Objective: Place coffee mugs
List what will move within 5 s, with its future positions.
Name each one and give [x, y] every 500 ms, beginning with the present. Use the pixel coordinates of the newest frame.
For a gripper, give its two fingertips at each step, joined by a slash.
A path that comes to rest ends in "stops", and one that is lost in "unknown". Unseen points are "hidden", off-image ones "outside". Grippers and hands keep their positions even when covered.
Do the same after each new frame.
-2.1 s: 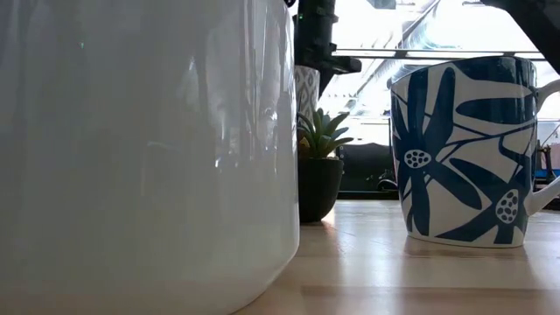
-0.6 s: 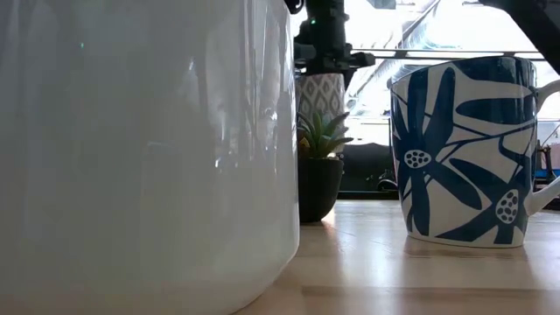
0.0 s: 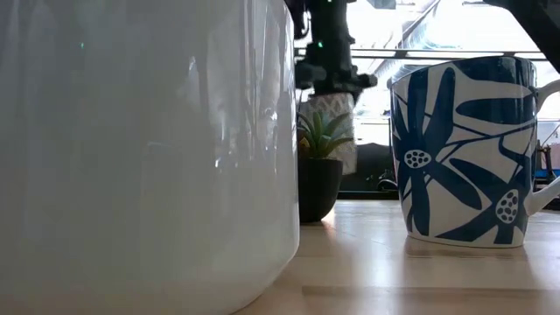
grey diamond-patterned mug: [331, 135] [317, 172] stops
robot's left gripper: [30, 96]/[10, 88] [29, 96]/[10, 88] [29, 96]/[9, 88] [29, 96]/[9, 88] [29, 96]/[9, 88] [39, 96]/[21, 90] [39, 96]/[21, 90] [39, 96]/[21, 90] [39, 96]/[21, 90] [40, 96]/[22, 90] [78, 101]/[67, 95]
robot's right gripper: [340, 136]/[340, 136] [319, 165]/[319, 165] [312, 165]/[314, 165] [308, 164]/[319, 165] [310, 123]/[323, 125] [314, 75]/[326, 80] [307, 67]/[318, 73] [306, 67]/[318, 73] [306, 67]/[318, 73] [318, 71]/[325, 74] [368, 1]/[374, 6]

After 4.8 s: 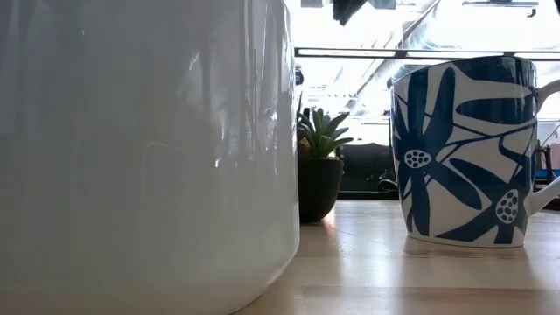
robot's left gripper: [57, 101]/[45, 95] [101, 92]/[93, 84] [152, 72]/[149, 62] [159, 68]/[152, 59] [188, 97]/[185, 90] [216, 111]/[215, 109] [222, 136]/[221, 136] [230, 147]/[228, 147] [227, 159]/[225, 161] [226, 159]/[226, 159] [222, 137]/[222, 137]
robot's right gripper: [335, 26]/[340, 30] [404, 13]/[409, 23] [408, 33]/[406, 52] [416, 49]/[411, 64] [416, 53]/[413, 67] [429, 66]/[425, 78] [431, 67]/[427, 80] [431, 67]/[427, 80] [436, 66]/[432, 79] [442, 72]/[437, 84] [443, 78]/[438, 88]

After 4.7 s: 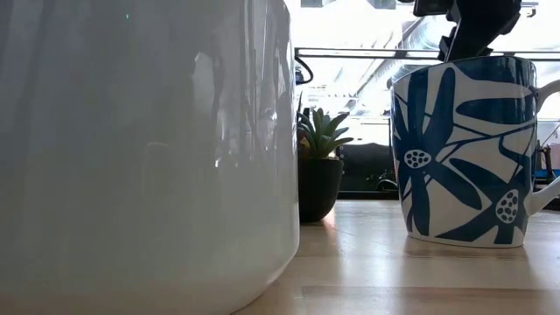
robot's left gripper: [224, 160]/[224, 160] [214, 121]/[214, 121] [192, 73]/[192, 73] [177, 66]/[177, 66] [167, 54]/[167, 53] [161, 60]/[161, 60] [159, 59]/[159, 59] [160, 57]/[160, 57] [155, 87]/[155, 87] [159, 101]/[159, 101] [159, 115]/[159, 116]
robot's right gripper: [448, 76]/[443, 88] [443, 77]/[438, 88] [414, 51]/[412, 67] [380, 25]/[382, 43] [374, 20]/[377, 39] [365, 14]/[369, 33] [357, 42]/[362, 59] [327, 32]/[331, 50] outside/[343, 12] stops

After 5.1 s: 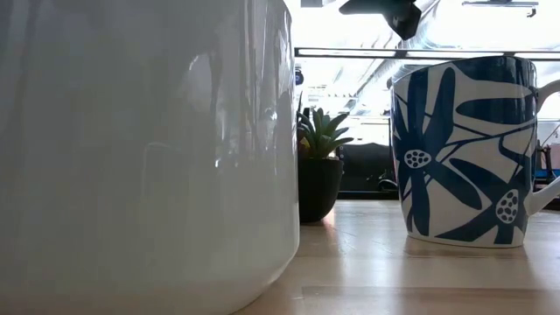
robot's left gripper: [159, 116]/[159, 116] [163, 125]/[163, 125] [161, 133]/[161, 133] [158, 134]/[158, 134] [158, 135]/[158, 135] [157, 135]/[157, 135] [151, 146]/[151, 146] [155, 143]/[155, 143] [153, 143]/[153, 143] [146, 149]/[148, 149] [152, 140]/[154, 140]

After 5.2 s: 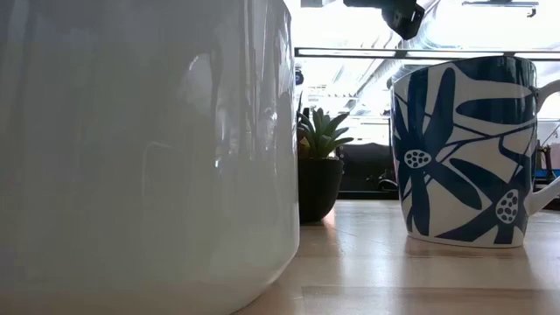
robot's left gripper: [151, 138]/[155, 138] [150, 130]/[154, 131] [156, 111]/[160, 111] [178, 89]/[180, 86] [187, 56]/[184, 48] [147, 9]/outside [86, 50]/[77, 37] [83, 72]/[72, 62] [145, 42]/[140, 27] [154, 57]/[150, 42] [149, 53]/[142, 36]
robot's right gripper: outside/[348, 1] outside/[348, 0] outside/[348, 0] outside/[347, 0] [376, 6]/[372, 25] outside/[467, 4] [492, 1]/[483, 21] [482, 7]/[477, 26] [446, 14]/[445, 32] [425, 27]/[418, 46] [442, 47]/[430, 62]

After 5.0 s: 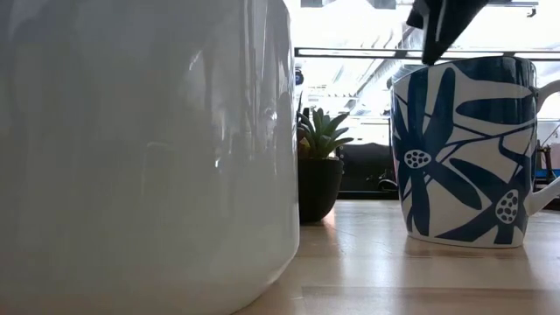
blue and white floral mug: [469, 151] [469, 151] [469, 151] [469, 151] [469, 151] [469, 151] [467, 151] [461, 142] [435, 111] [377, 69] [356, 64]
robot's right gripper: [442, 47]/[430, 62] [446, 93]/[436, 103] [430, 126]/[423, 131] [439, 142]/[430, 146] [427, 145]/[422, 149] [429, 149]/[425, 155] [433, 161]/[430, 165] [435, 163]/[435, 163] [427, 124]/[427, 124] [380, 68]/[380, 68] [333, 61]/[333, 61]

